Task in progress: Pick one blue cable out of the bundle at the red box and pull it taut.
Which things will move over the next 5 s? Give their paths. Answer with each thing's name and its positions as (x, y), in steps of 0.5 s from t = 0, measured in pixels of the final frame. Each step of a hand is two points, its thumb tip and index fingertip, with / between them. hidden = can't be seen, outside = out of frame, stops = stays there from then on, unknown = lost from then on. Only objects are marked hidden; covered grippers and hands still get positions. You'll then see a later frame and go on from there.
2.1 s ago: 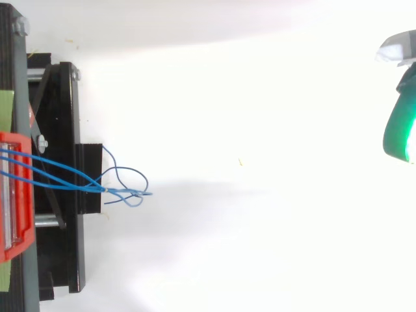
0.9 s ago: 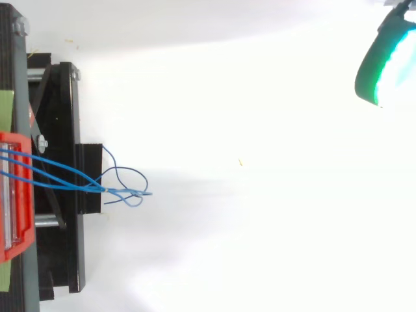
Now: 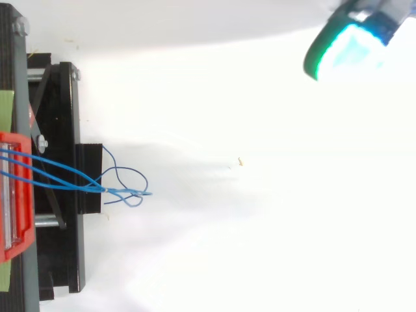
blue cable: (79, 187) (79, 187) (79, 187) (79, 187) (79, 187) (79, 187) (79, 187) (81, 187) (83, 188) (84, 188) (88, 190)
robot hand: (415, 150)/(333, 78) (291, 168)/(207, 129) (200, 182)/(147, 158) (186, 184)/(136, 160) (155, 199)/(114, 175) (131, 216)/(93, 190) (122, 227)/(87, 200) (116, 224)/(92, 203) (110, 213)/(93, 206) (106, 205)/(91, 208) (109, 206)/(95, 213)

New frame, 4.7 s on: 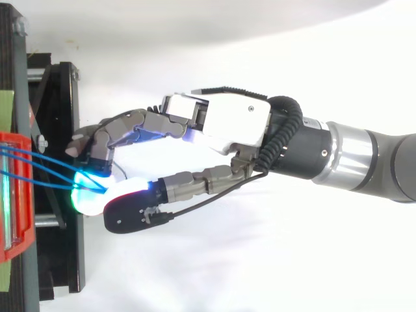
blue cable: (94, 190) (98, 195) (104, 200) (113, 192) (121, 187) (128, 188) (134, 189) (135, 186) (137, 184) stops
blue cable: (88, 176) (92, 180) (99, 185) (108, 179) (116, 175) (119, 183) (121, 190) (122, 188) stops
blue cable: (84, 187) (90, 192) (98, 198) (107, 191) (116, 185) (123, 187) (129, 187) (131, 185) (133, 182) stops
robot hand: (105, 203)/(90, 209) (111, 207)/(98, 215) (117, 212)/(105, 221) (126, 207)/(114, 216) (133, 201)/(119, 210) (138, 216)/(120, 210) (142, 226)/(121, 209) (143, 224)/(123, 207) (143, 222)/(125, 204) (141, 216)/(128, 203) (137, 206)/(130, 202)

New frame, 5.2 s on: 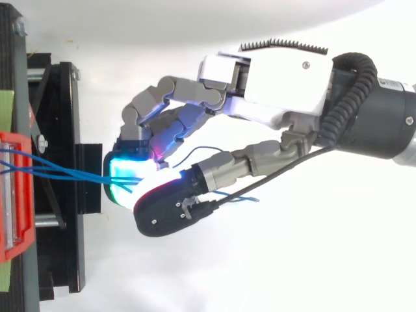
blue cable: (138, 181) (142, 165) (148, 159) (150, 157) (148, 156) (150, 157) (149, 157) (148, 157) (148, 157) (148, 157) (147, 160)
blue cable: (124, 187) (125, 169) (125, 163) (124, 163) (119, 170) (119, 171) stops
blue cable: (134, 179) (137, 163) (142, 157) (143, 155) (142, 154) (143, 154) (143, 154) (142, 154) stops
robot hand: (135, 201)/(131, 201) (145, 194)/(136, 185) (141, 175)/(136, 178) (141, 174)/(135, 176) (149, 188)/(137, 175) (151, 191)/(136, 176) (143, 176)/(135, 176) (148, 184)/(136, 176) (145, 179)/(136, 176) (140, 170)/(136, 176) (143, 176)/(138, 177)

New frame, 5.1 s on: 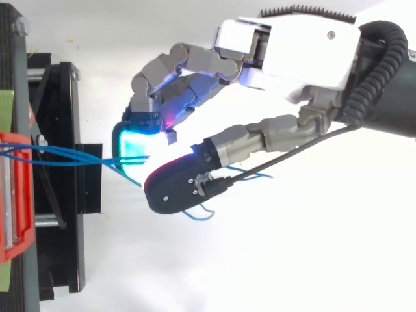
blue cable: (146, 161) (151, 159) (148, 161) (145, 162) (145, 164) (147, 165) (145, 166) (143, 168) (141, 170) (139, 172) (146, 171)
blue cable: (120, 173) (113, 177) (103, 187) (92, 197) (84, 201) (81, 204) (82, 204) (83, 204) (81, 205) (79, 209) (72, 209)
blue cable: (141, 158) (144, 157) (142, 159) (139, 162) (139, 163) (141, 164) (139, 166) (136, 170) (134, 172) (131, 175) (98, 199)
robot hand: (144, 178)/(138, 177) (155, 194)/(138, 177) (151, 189)/(138, 177) (147, 185)/(138, 178) (149, 190)/(138, 179) (148, 192)/(137, 180) (144, 183)/(137, 180) (146, 188)/(137, 181) (148, 192)/(135, 183) (159, 207)/(135, 184) (161, 210)/(136, 184)

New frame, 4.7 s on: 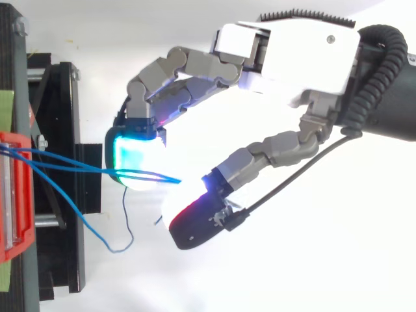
blue cable: (138, 173) (151, 170) (150, 172) (148, 172) (144, 172) (145, 173) (146, 174) (146, 175) (143, 174) (140, 178) (136, 186)
blue cable: (77, 211) (68, 208) (77, 217) (72, 215) (72, 213) (72, 214) (72, 214) (73, 214) (74, 212) (75, 204) (75, 197)
blue cable: (129, 176) (78, 214) (91, 218) (86, 220) (84, 220) (86, 220) (87, 220) (87, 220) (86, 220) (87, 212) (87, 203)
robot hand: (166, 216)/(136, 184) (157, 206)/(136, 183) (146, 187)/(133, 184) (142, 181)/(133, 184) (140, 178)/(133, 184) (142, 181)/(134, 184) (145, 184)/(136, 185) (145, 185)/(137, 185) (145, 182)/(140, 185) (159, 179)/(156, 186) (176, 181)/(172, 190)

